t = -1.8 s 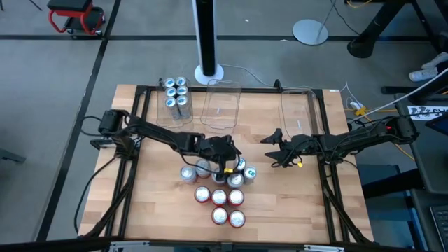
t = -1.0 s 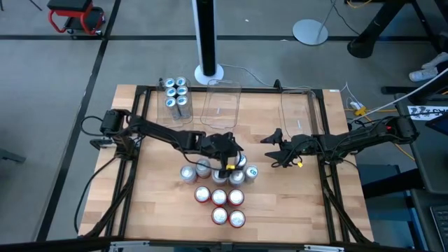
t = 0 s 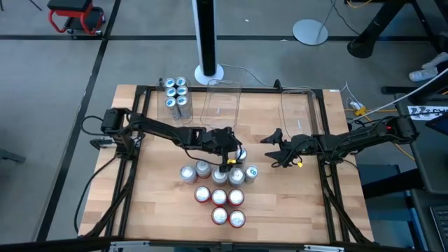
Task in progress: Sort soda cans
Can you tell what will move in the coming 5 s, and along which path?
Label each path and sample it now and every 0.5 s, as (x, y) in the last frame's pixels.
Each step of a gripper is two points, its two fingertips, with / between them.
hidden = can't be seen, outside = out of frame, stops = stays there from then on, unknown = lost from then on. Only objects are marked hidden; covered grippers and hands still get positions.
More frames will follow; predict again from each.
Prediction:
slim silver can with blue tab: (239, 159) (239, 158) (240, 158) (238, 153) (224, 141) (202, 126) (184, 113) (182, 114) (183, 116) stops
robot's left gripper: (242, 144)/(242, 162) (244, 145)/(243, 162) (243, 147)/(243, 160) (243, 144)/(243, 154) (228, 129)/(230, 140) (202, 111)/(206, 122) (180, 102)/(187, 110) (178, 105)/(186, 111) (180, 108)/(188, 115) (183, 109)/(191, 116) (181, 106)/(192, 114)

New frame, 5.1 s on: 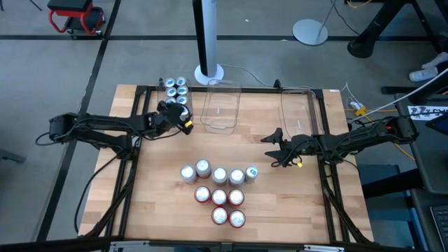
slim silver can with blue tab: (249, 175) (249, 175) (249, 175) (249, 175) (249, 175) (249, 175) (250, 174) (251, 172) (251, 171) (236, 151) (204, 127)
robot's left gripper: (181, 106)/(192, 114) (197, 109)/(204, 122) (218, 132)/(220, 147) (239, 147)/(238, 163) (252, 156)/(251, 172) (256, 162)/(254, 178) (255, 163)/(254, 178) (255, 162)/(254, 176) (255, 162)/(254, 173) (240, 141)/(241, 153) (207, 115)/(212, 126)

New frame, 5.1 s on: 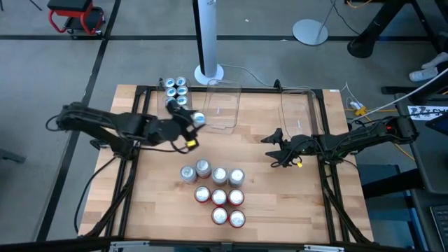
slim silver can with blue tab: (197, 122) (172, 115) (169, 116) stops
robot's left gripper: (199, 111)/(205, 122) (168, 104)/(177, 111) (163, 105)/(173, 110) (166, 108)/(175, 112) (166, 108)/(177, 113) (166, 103)/(178, 110) (183, 115)/(190, 128) (190, 123)/(195, 137) (194, 128)/(198, 143) stops
robot's right gripper: (265, 153)/(261, 141) (265, 153)/(261, 141) (265, 153)/(261, 141) (265, 153)/(261, 141) (265, 153)/(261, 141) (265, 153)/(261, 141) (262, 152)/(259, 139) (260, 161)/(257, 144) (244, 176)/(238, 159) (241, 181)/(234, 164) (238, 184)/(231, 168)

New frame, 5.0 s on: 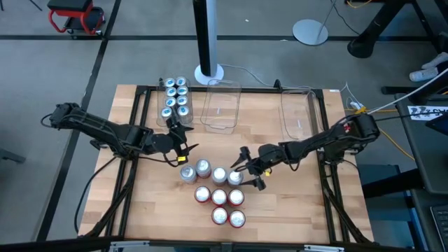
wide silver soda can: (234, 179) (234, 179) (234, 179) (239, 170) (246, 147) (246, 108) (237, 90) (235, 87) (233, 89) (232, 93) (232, 93)
robot's right gripper: (238, 184)/(231, 168) (235, 186)/(228, 170) (234, 185)/(228, 172) (239, 180)/(233, 168) (248, 156)/(245, 142) (245, 112)/(245, 98) (234, 92)/(235, 79) (230, 92)/(230, 79) (228, 94)/(229, 82) stops

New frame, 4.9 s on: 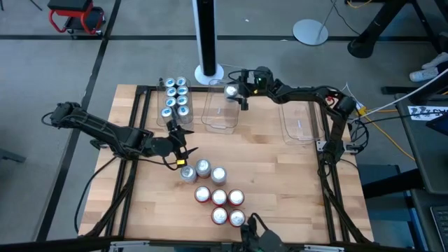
robot's left gripper: (194, 132)/(198, 147) (195, 132)/(198, 147) (194, 132)/(199, 147) (194, 132)/(199, 147) (194, 132)/(198, 147) (195, 133)/(200, 147) (201, 134)/(204, 149) (190, 121)/(194, 136) (186, 121)/(191, 136) stops
robot's right gripper: (228, 96)/(228, 84) (232, 96)/(232, 84) (232, 98)/(232, 86) (233, 96)/(234, 81) (238, 93)/(237, 75) (242, 136)/(232, 122) (239, 158)/(227, 149) (230, 167)/(215, 159) (227, 177)/(213, 165) (226, 183)/(211, 172) (225, 184)/(213, 175)

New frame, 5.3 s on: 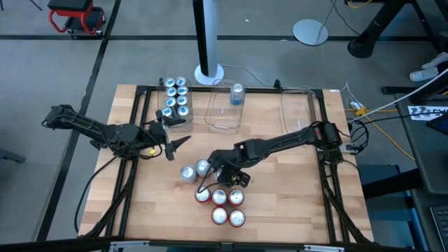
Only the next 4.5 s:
wide silver soda can: (220, 175) (231, 153) (233, 123) (234, 99) (234, 102) (234, 105) stops
robot's right gripper: (226, 181)/(214, 173) (237, 158)/(227, 147) (241, 106)/(235, 93) (236, 103)/(230, 91) (235, 108)/(229, 97) (237, 111)/(230, 100) (238, 110)/(230, 97) (241, 106)/(233, 92) (229, 126)/(217, 114) (220, 158)/(206, 150)

